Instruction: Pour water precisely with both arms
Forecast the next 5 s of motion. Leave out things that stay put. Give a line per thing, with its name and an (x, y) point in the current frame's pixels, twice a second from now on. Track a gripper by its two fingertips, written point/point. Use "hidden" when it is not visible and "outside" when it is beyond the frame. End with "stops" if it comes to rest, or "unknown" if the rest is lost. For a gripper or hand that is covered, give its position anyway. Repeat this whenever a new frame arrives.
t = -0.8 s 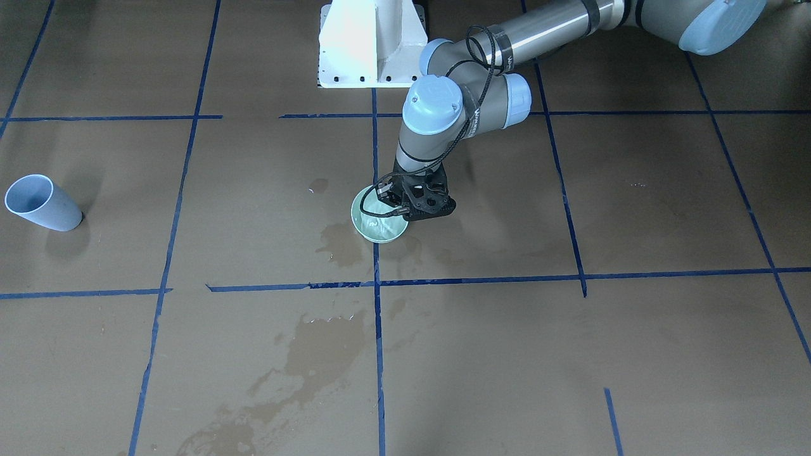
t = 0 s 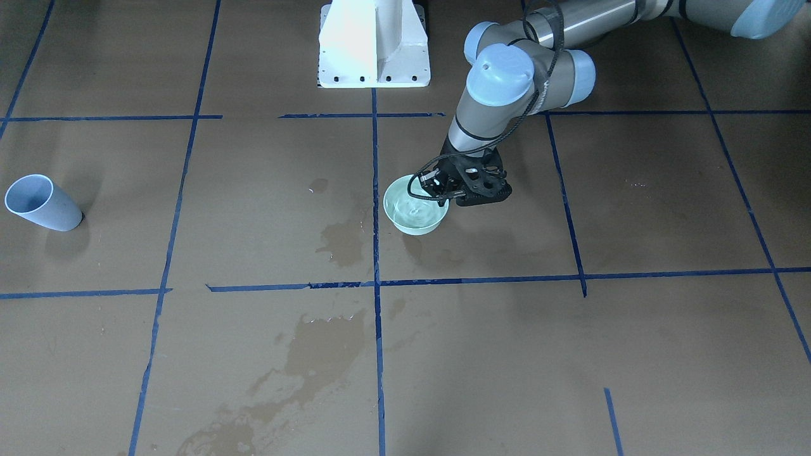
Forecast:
pale green bowl: (416, 205) (463, 205) (510, 205) (554, 202) (601, 199) (647, 199) (654, 199) (661, 199) stops
robot's left gripper: (442, 203)/(440, 203) (481, 206)/(479, 206) (532, 208)/(530, 208) (579, 207)/(578, 207) (629, 203)/(628, 203) (671, 206)/(670, 205) (683, 205)/(681, 204) (686, 205)/(684, 204) (702, 208)/(687, 204) (787, 215)/(746, 208) outside

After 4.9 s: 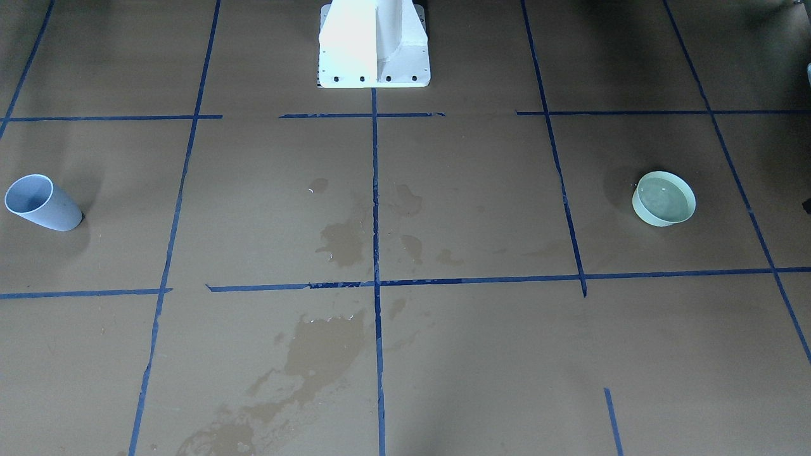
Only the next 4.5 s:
robot's left gripper: outside/(806, 210) outside outside outside outside outside outside outside stops

